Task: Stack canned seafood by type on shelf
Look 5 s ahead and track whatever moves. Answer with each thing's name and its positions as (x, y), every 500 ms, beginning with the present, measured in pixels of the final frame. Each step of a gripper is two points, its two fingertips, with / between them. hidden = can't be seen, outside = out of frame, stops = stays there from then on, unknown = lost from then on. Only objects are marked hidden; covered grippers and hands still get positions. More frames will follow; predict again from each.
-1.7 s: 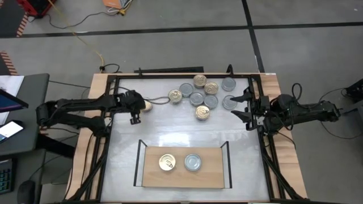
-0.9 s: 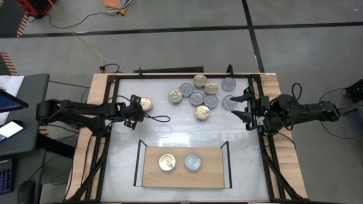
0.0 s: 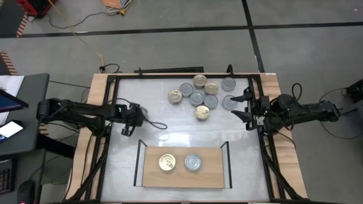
gold pull-tab can: (141, 112) (144, 115) (145, 117) (143, 115) (145, 118) (155, 134) (166, 150) (166, 164) stops
robot's left gripper: (138, 120)/(138, 120) (145, 120)/(145, 120) (150, 110)/(150, 117) (149, 110)/(148, 121) (143, 113)/(141, 121) (157, 117)/(155, 123) (168, 146)/(166, 151) (168, 162)/(166, 167) (168, 159)/(166, 166) (168, 155)/(166, 164) (168, 151)/(166, 161)

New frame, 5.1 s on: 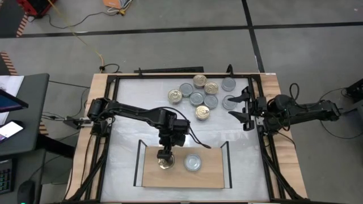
gold pull-tab can: (166, 162) (167, 155) hidden hidden hidden (166, 112) stops
gold pull-tab can: (167, 162) (168, 157) (171, 146) (173, 140) (173, 140) (174, 141) (174, 142) (173, 146) (172, 152) (171, 158) (169, 165)
robot's left gripper: (169, 151)/(166, 161) (172, 135)/(169, 146) (170, 136)/(169, 145) (173, 128)/(171, 139) (174, 125)/(172, 137) (177, 130)/(175, 142) (178, 133)/(176, 145) (175, 136)/(173, 145) (177, 130)/(175, 137) (171, 152)/(167, 159) (171, 159)/(167, 165)

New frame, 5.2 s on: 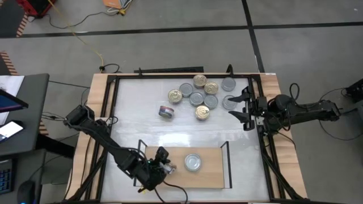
gold pull-tab can: (168, 168) (171, 167) (174, 165) (177, 162) (176, 162) (174, 163) (172, 165) stops
robot's left gripper: (170, 162)/(165, 170) (170, 160)/(165, 169) (171, 161)/(167, 167) (179, 162)/(174, 166) (178, 165)/(174, 167) (176, 167)/(171, 171) (174, 173)/(168, 180) (174, 152)/(170, 162) (175, 123)/(173, 134) (175, 110)/(172, 122) (172, 107)/(169, 118)
robot's right gripper: (229, 111)/(228, 98) (229, 111)/(228, 98) (229, 111)/(228, 99) (229, 111)/(228, 99) (229, 110)/(228, 98) (223, 113)/(222, 101) (220, 114)/(219, 103) (220, 114)/(219, 103) (220, 114)/(219, 103) (221, 110)/(221, 98) (224, 112)/(223, 100)

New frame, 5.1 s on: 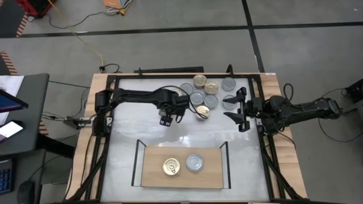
gold pull-tab can: (166, 112) (166, 112) hidden (172, 153) (176, 160) (175, 161) (172, 162) stops
robot's left gripper: (171, 107)/(168, 118) (168, 108)/(165, 116) (166, 113)/(164, 120) (170, 142)/(166, 149) (178, 157)/(173, 163) (176, 160)/(171, 165) (174, 165)/(167, 173) (178, 165)/(170, 175) (180, 165)/(172, 176) (187, 157)/(181, 169) (187, 141)/(186, 154)

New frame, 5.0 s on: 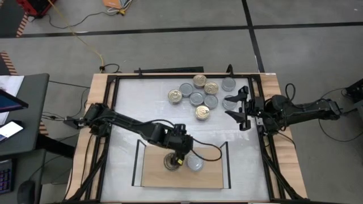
gold pull-tab can: (172, 162) (169, 163) (166, 164) stops
robot's left gripper: (187, 141)/(186, 154) (179, 145)/(177, 159) (177, 146)/(174, 159) (174, 129)/(173, 143) (161, 108)/(161, 121) (155, 109)/(154, 121) (148, 96)/(152, 106) (148, 97)/(151, 108) stops
robot's right gripper: (225, 110)/(225, 98) (225, 110)/(225, 98) (225, 111)/(224, 99) (221, 105)/(223, 94) (216, 99)/(218, 90) (221, 101)/(227, 97) (228, 105)/(237, 101) (228, 106)/(236, 101) (226, 113)/(233, 107) (222, 118)/(229, 113) (224, 124)/(231, 119)

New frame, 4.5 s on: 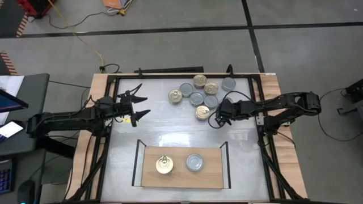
silver can: (227, 104) (234, 99) (238, 96) hidden hidden hidden hidden hidden hidden (202, 136) (197, 150)
robot's right gripper: (222, 118)/(229, 113) (224, 124)/(231, 119) (222, 114)/(229, 109) (233, 99)/(242, 97) (231, 101)/(240, 100) (234, 101)/(244, 100) (235, 103)/(244, 102) (232, 101)/(238, 100) (213, 113)/(215, 109) (203, 149)/(202, 142) (191, 162)/(189, 156)

